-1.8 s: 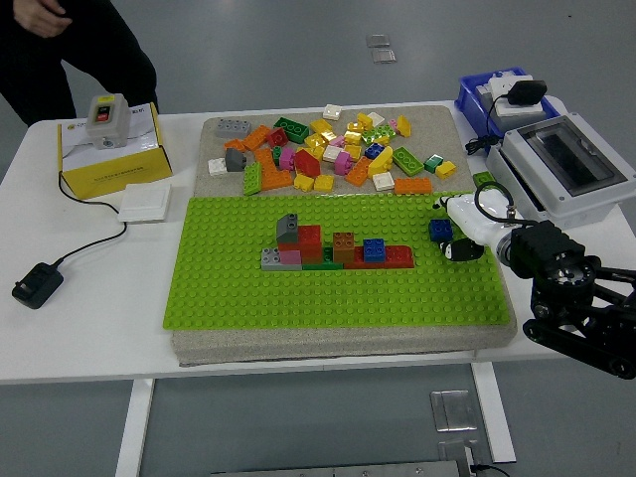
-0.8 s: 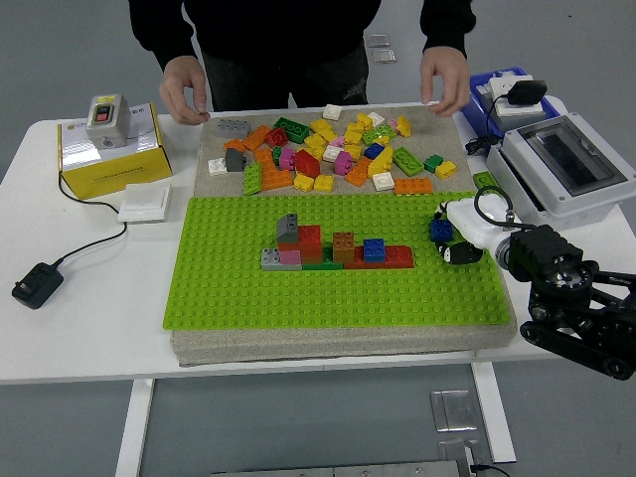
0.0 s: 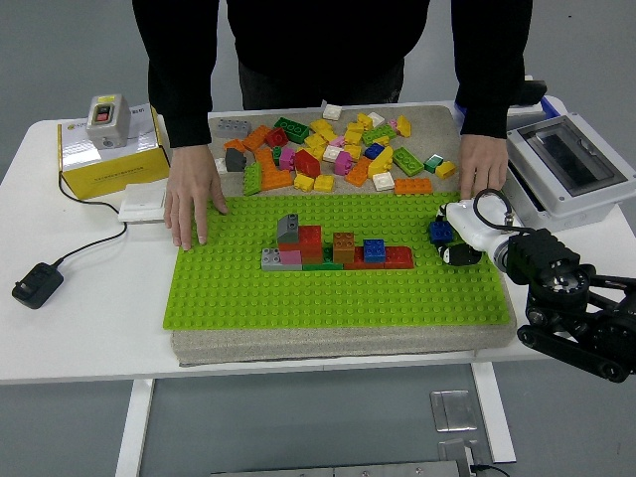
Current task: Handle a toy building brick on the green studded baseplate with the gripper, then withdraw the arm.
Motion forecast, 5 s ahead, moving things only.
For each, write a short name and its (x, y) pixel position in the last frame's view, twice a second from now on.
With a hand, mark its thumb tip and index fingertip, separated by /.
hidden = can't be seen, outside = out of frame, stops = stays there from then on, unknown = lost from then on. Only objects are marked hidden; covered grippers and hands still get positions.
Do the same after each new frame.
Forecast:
blue square toy brick: (439, 232) (440, 229) (442, 226) (435, 223) (403, 231) (380, 239) (373, 243) stops
white and black robot hand: (436, 244)/(437, 219) (437, 242)/(438, 216) (438, 239)/(440, 213) (433, 235)/(433, 210) (402, 243)/(401, 217) (379, 251)/(378, 225) (372, 255)/(371, 230) stops
human hand on the left: (225, 212)/(203, 242) (228, 209)/(209, 249) (232, 208)/(214, 255) stops
human hand on the right: (464, 199)/(477, 212) (460, 194)/(473, 215) (456, 191)/(469, 218) (455, 194)/(470, 221) (454, 202)/(475, 224) (450, 209)/(479, 227) (448, 212)/(481, 231) stops

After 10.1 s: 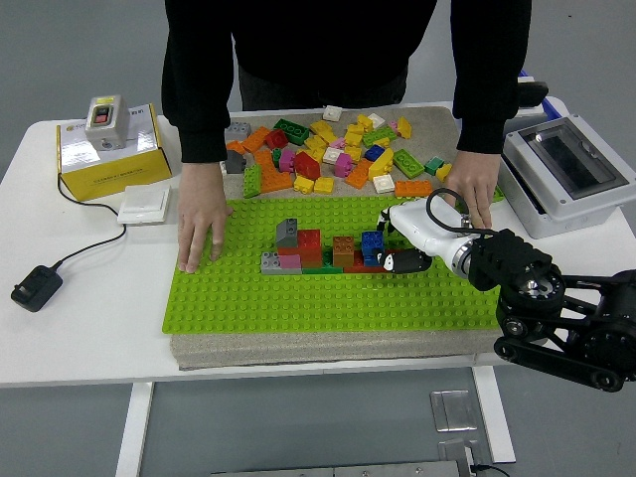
white and black robot hand: (378, 253)/(380, 229) (379, 255)/(381, 230) (380, 255)/(382, 230) (381, 255)/(383, 230) (382, 257)/(380, 229) (384, 258)/(381, 229) (383, 258)/(380, 229) (380, 258)/(377, 230) (380, 257)/(377, 230) (382, 245)/(378, 215) (382, 250)/(375, 220)

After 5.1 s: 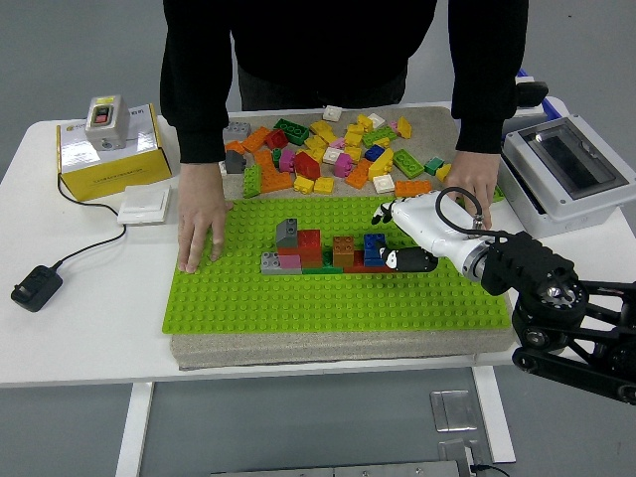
white and black robot hand: (383, 250)/(375, 221) (385, 236)/(372, 228) (385, 243)/(375, 235) stops

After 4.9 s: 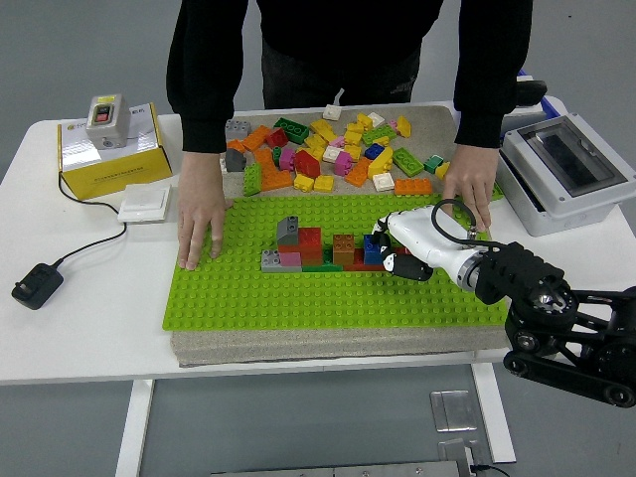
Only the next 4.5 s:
white and black robot hand: (381, 245)/(373, 237) (381, 247)/(373, 240) (385, 235)/(373, 227) (423, 189)/(404, 179) (500, 156)/(495, 124) (612, 129)/(583, 98) (633, 143)/(583, 102) (626, 177)/(574, 110) (622, 192)/(570, 113) (620, 189)/(568, 109)
human hand on the left: (232, 203)/(214, 256) (232, 205)/(214, 258) (232, 203)/(214, 255) (200, 45)/(188, 45) outside outside outside outside outside outside
human hand on the right: (446, 214)/(481, 231) (447, 216)/(482, 233) (446, 209)/(481, 226) (449, 174)/(473, 192) (269, 73)/(270, 91) outside outside outside outside outside

